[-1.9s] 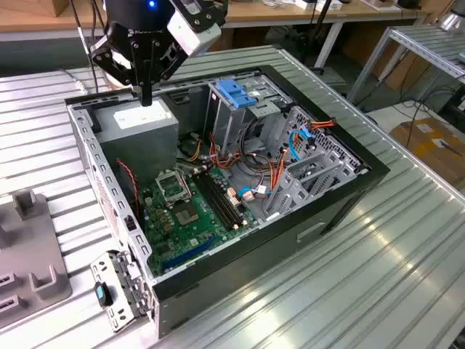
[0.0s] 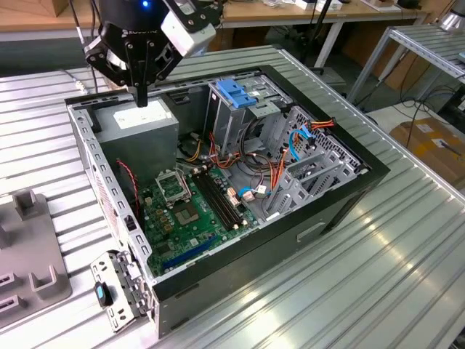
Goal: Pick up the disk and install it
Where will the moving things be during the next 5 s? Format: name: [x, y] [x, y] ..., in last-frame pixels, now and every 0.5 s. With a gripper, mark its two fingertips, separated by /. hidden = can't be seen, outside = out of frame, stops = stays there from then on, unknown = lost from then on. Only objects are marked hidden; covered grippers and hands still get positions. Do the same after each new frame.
black two-finger gripper: [139, 106]/[145, 106] [130, 108]/[135, 108] [120, 110]/[126, 110] [111, 112]/[116, 112] [98, 115]/[103, 115] [83, 118]/[89, 118] [69, 121]/[75, 121] [55, 124]/[61, 123] [42, 127]/[48, 126] [31, 129]/[36, 128] [20, 131]/[24, 130]

